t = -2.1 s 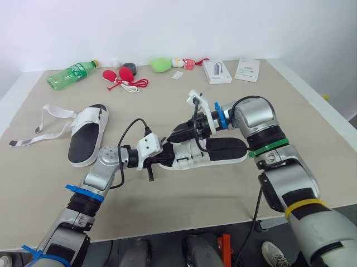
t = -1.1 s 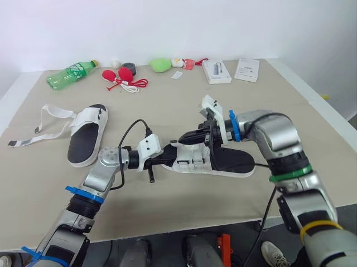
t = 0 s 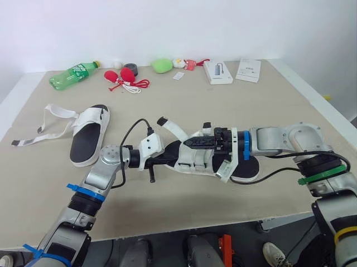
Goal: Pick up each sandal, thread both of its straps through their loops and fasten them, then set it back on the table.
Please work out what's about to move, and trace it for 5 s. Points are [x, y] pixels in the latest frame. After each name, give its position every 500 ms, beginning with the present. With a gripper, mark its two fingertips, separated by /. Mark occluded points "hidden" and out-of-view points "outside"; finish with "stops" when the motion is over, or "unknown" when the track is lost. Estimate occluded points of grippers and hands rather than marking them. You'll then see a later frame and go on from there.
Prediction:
right gripper: [184, 142]/[183, 144] [189, 139]/[192, 152] [186, 130]/[186, 152] [178, 128]/[175, 148] [173, 135]/[172, 144] [177, 142]/[177, 145] [181, 133]/[186, 151] [195, 134]/[201, 156] [216, 149]/[219, 159] [222, 151]/[222, 154] [212, 140]/[212, 142]

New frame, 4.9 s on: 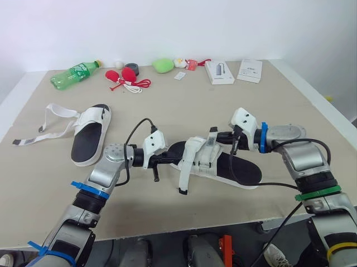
white sandal with black insole: [214, 163] [211, 164] [207, 162] [202, 160] [200, 163] [201, 163] [202, 163] stops
left gripper: [185, 156]/[186, 159] [183, 156]/[184, 159] [183, 160]/[183, 162] [182, 163]/[182, 166] [176, 159]/[177, 161] [177, 160]/[177, 163] [178, 161]/[179, 164] [179, 162]/[180, 165] [180, 162]/[181, 165] [182, 162]/[182, 165] [183, 162]/[184, 165]
right gripper: [206, 136]/[206, 139] [232, 153]/[232, 156] [218, 148]/[218, 150] [204, 142]/[204, 145] [211, 144]/[211, 146] [206, 166]/[205, 173] [193, 184]/[187, 196] [185, 189]/[179, 197] [182, 182]/[178, 186] [184, 166]/[181, 169] [184, 156]/[182, 159]

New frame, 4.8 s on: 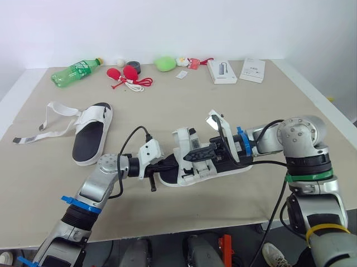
right gripper: [185, 156]/[183, 159] [182, 156]/[180, 159] [184, 160]/[182, 162] [183, 158]/[182, 160] [183, 158]/[181, 160] [184, 158]/[182, 160] [185, 161]/[184, 163] [184, 157]/[182, 160] [183, 148]/[179, 154] [183, 162]/[180, 165] [188, 173]/[186, 181]

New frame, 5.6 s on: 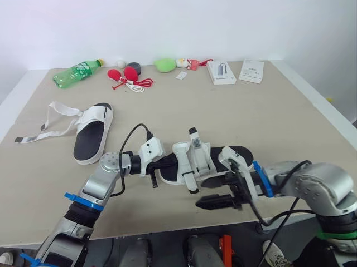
white sandal with black insole: [206, 163] [202, 156] [203, 156] [206, 159] [205, 159] [205, 158] [204, 158] [204, 159] [203, 158] stops
right gripper: [200, 185]/[195, 204] [193, 174]/[186, 187] [193, 191]/[191, 194] [197, 197]/[195, 197] [201, 190]/[194, 180] [204, 184]/[194, 162] [206, 187]/[191, 174] [201, 185]/[186, 176] [191, 169]/[183, 166] [180, 149]/[179, 152] [184, 144]/[181, 148]

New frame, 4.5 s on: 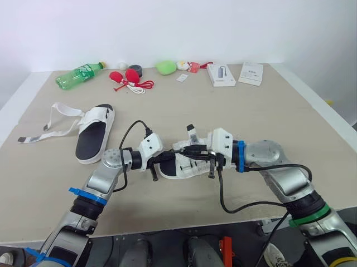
white sandal with black insole: [203, 158] [202, 156] [202, 154] [204, 155] [205, 156] [206, 156] [203, 156] [195, 155] [190, 156] stops
left gripper: [181, 154]/[182, 157] [182, 154]/[182, 157] [182, 154]/[182, 156] [181, 151]/[182, 155] [180, 149]/[182, 154] [178, 147]/[181, 154] [175, 146]/[181, 165] [170, 145]/[179, 170] [169, 144]/[179, 169] [170, 142]/[180, 167] [172, 141]/[182, 166]
right gripper: [180, 149]/[179, 152] [184, 144]/[181, 148] [185, 137]/[182, 148] [194, 123]/[189, 136] [202, 110]/[196, 125] [210, 96]/[202, 113] [207, 118]/[206, 137] [197, 131]/[199, 147] [192, 134]/[193, 148] [194, 133]/[193, 149] [196, 132]/[194, 151]

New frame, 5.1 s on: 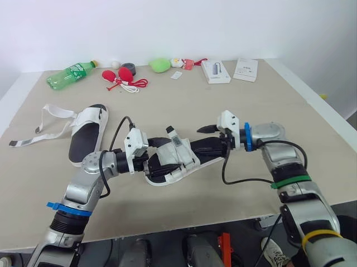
white sandal with black insole: [187, 158] [187, 158] [187, 158] [187, 158] [184, 159] [181, 159] [208, 129] [234, 121] stops
left gripper: [172, 141]/[182, 165] [170, 142]/[180, 167] [168, 144]/[178, 170] [171, 143]/[181, 168] [170, 143]/[180, 168] [170, 143]/[180, 168] [171, 140]/[182, 164] [172, 134]/[185, 157] [165, 129]/[180, 148] [135, 121]/[157, 131] [108, 118]/[136, 124]
right gripper: [196, 131]/[194, 151] [186, 135]/[196, 156] [192, 126]/[196, 147] [184, 126]/[188, 146] [182, 132]/[185, 146] [180, 138]/[182, 145] [212, 116]/[211, 120] [238, 109]/[235, 114] [233, 108]/[226, 120] [208, 109]/[200, 131] [185, 111]/[181, 135]

